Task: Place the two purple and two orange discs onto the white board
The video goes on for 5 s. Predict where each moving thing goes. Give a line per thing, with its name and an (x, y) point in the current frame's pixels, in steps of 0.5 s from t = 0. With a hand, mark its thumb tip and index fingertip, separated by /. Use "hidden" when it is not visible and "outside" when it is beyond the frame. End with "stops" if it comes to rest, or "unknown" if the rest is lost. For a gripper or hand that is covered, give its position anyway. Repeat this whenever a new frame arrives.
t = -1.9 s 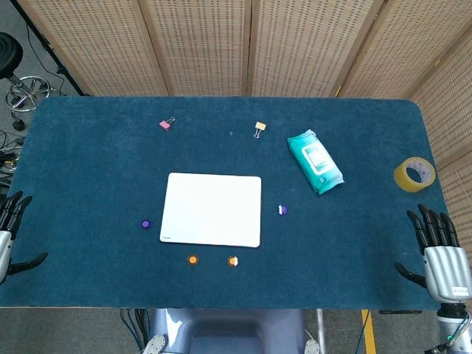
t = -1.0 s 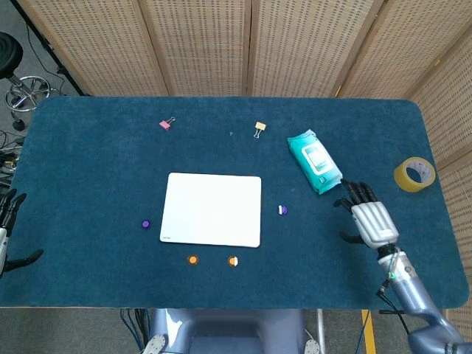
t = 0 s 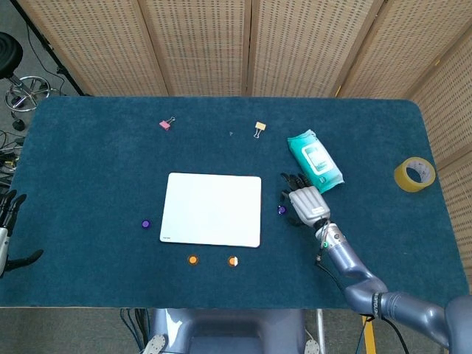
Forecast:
purple disc: (282, 210) (282, 210) (282, 210) (282, 210) (279, 209) (262, 201) (250, 204) (244, 208) stops
left robot hand: (43, 251)/(26, 195) (41, 251)/(24, 195) (40, 250)/(22, 194) (40, 250)/(21, 194) (40, 251)/(22, 194) (40, 251)/(22, 195) (39, 252)/(20, 195) (38, 252)/(19, 195) (37, 251)/(17, 195) (54, 251)/(42, 196) (85, 246)/(85, 201)
right robot hand: (288, 218)/(282, 201) (287, 216)/(283, 203) (284, 215)/(282, 205) (284, 215)/(281, 205) (282, 214)/(278, 204) (264, 206)/(260, 196) (252, 210)/(247, 199) (247, 213)/(242, 202) (246, 212)/(238, 198) (285, 221)/(275, 192) (337, 237)/(329, 197)

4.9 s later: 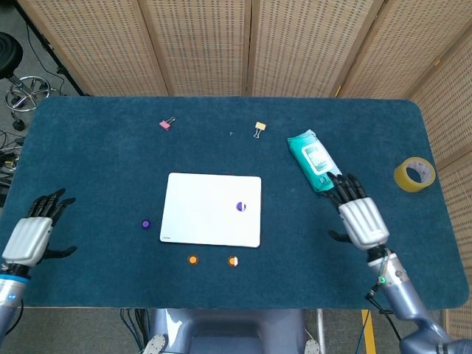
purple disc: (146, 224) (146, 224) (146, 224) (146, 224) (146, 224) (145, 223) (167, 211) (188, 201) (205, 202) (213, 204) (215, 204)
left robot hand: (77, 248)/(75, 199) (118, 239)/(124, 209) (134, 235)/(139, 212) (147, 232)/(152, 215) (148, 230)/(151, 217) (148, 228)/(150, 219) (169, 216)/(173, 207) (190, 207)/(194, 197) (206, 208)/(211, 199) (215, 210)/(219, 202) (216, 210)/(223, 193)
right robot hand: (328, 232)/(318, 193) (372, 257)/(375, 215) (377, 256)/(383, 213) (383, 255)/(390, 212) (383, 254)/(391, 212) (383, 254)/(391, 212) (386, 252)/(394, 211) (388, 251)/(397, 210) (390, 251)/(399, 209) stops

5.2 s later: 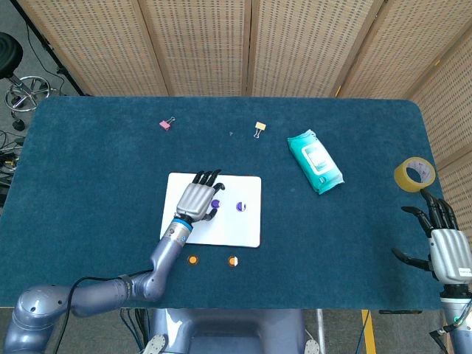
orange disc: (233, 261) (233, 261) (233, 261) (233, 261) (233, 261) (233, 261) (233, 261) (233, 262) (235, 262) (236, 251) (238, 236)
left robot hand: (216, 209)/(224, 189) (161, 204)/(164, 157) (94, 218)/(84, 163) (67, 229)/(50, 171) (61, 229)/(41, 170) stops
right robot hand: (392, 249)/(402, 208) (376, 258)/(378, 216) (327, 272)/(314, 236) (278, 280)/(257, 252) (248, 275)/(227, 251) (241, 271)/(223, 249) (240, 269)/(226, 251) (238, 267)/(228, 255) (238, 268)/(229, 256) (240, 257)/(232, 245) (240, 242)/(234, 231)

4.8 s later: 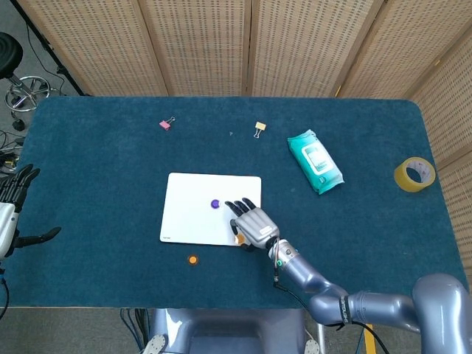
orange disc: (240, 239) (235, 231) stops
left robot hand: (60, 228)/(40, 170) (60, 228)/(38, 169) (57, 227)/(35, 168) (56, 226)/(33, 168) (58, 227)/(37, 168) (92, 238)/(89, 184) (137, 255)/(155, 210) (172, 270)/(195, 238) (184, 271)/(203, 249) (189, 267)/(202, 253) (191, 265)/(202, 254)
right robot hand: (242, 246)/(236, 234) (237, 237)/(231, 226) (237, 235)/(231, 223) (236, 235)/(229, 220) (235, 232)/(226, 215) (292, 234)/(284, 204) (361, 243)/(361, 200) (394, 253)/(406, 209) (401, 254)/(416, 210) stops

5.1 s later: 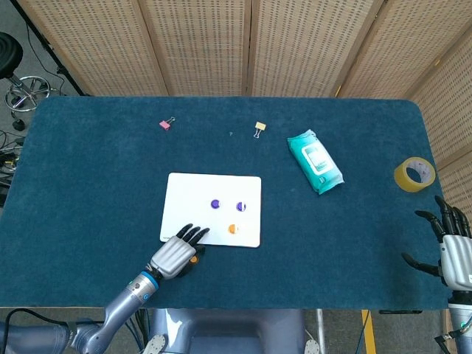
orange disc: (193, 259) (193, 259) (192, 260) (194, 256) (196, 237) (203, 226) (209, 223) stops
left robot hand: (191, 265)/(201, 254) (188, 265)/(198, 254) (189, 265)/(198, 255) (189, 261)/(198, 251) (192, 243)/(200, 232) (199, 231)/(207, 221) (206, 229)/(213, 218) (205, 228)/(213, 218) (205, 229)/(215, 213) (186, 223)/(196, 187) (124, 221)/(123, 169)
right robot hand: (402, 254)/(415, 212) (400, 254)/(413, 213) (400, 254)/(414, 213) (401, 254)/(413, 213) (400, 254)/(412, 214) (402, 254)/(414, 213) (403, 253)/(417, 213) (405, 253)/(418, 212) (405, 253)/(418, 212) (402, 254)/(417, 211) (398, 254)/(419, 201)

